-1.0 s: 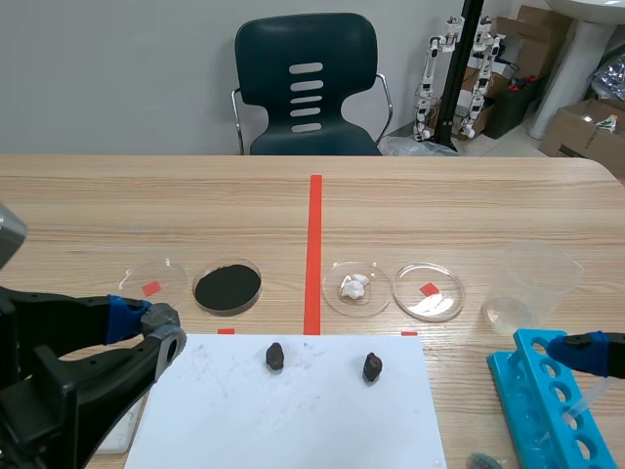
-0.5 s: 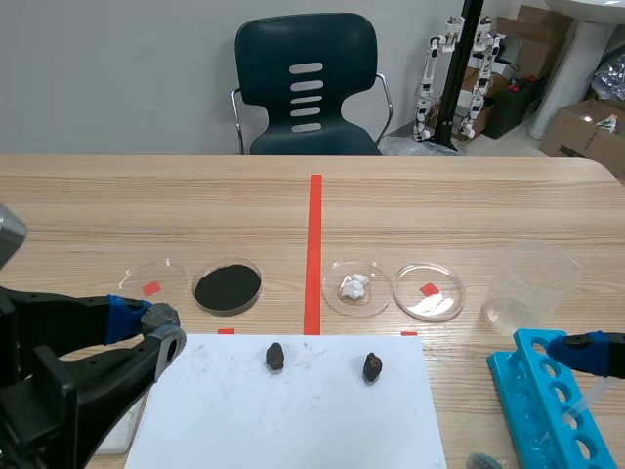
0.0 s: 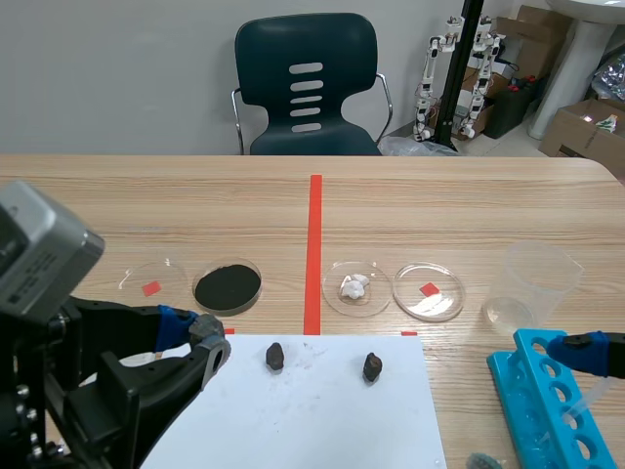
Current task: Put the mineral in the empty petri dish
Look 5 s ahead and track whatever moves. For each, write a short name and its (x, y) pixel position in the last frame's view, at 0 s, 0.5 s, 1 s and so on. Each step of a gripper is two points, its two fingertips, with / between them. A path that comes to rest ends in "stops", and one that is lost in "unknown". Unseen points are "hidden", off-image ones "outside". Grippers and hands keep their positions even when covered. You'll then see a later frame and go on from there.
dark gray mineral: (206, 330) (169, 326) hidden hidden hidden hidden hidden (150, 280) stops
robot's left gripper: (198, 336)/(213, 349) (165, 331)/(179, 336) (155, 254)/(168, 255) (154, 254)/(165, 254) (144, 278)/(156, 277) (143, 280)/(156, 279) (121, 254)/(178, 251) stops

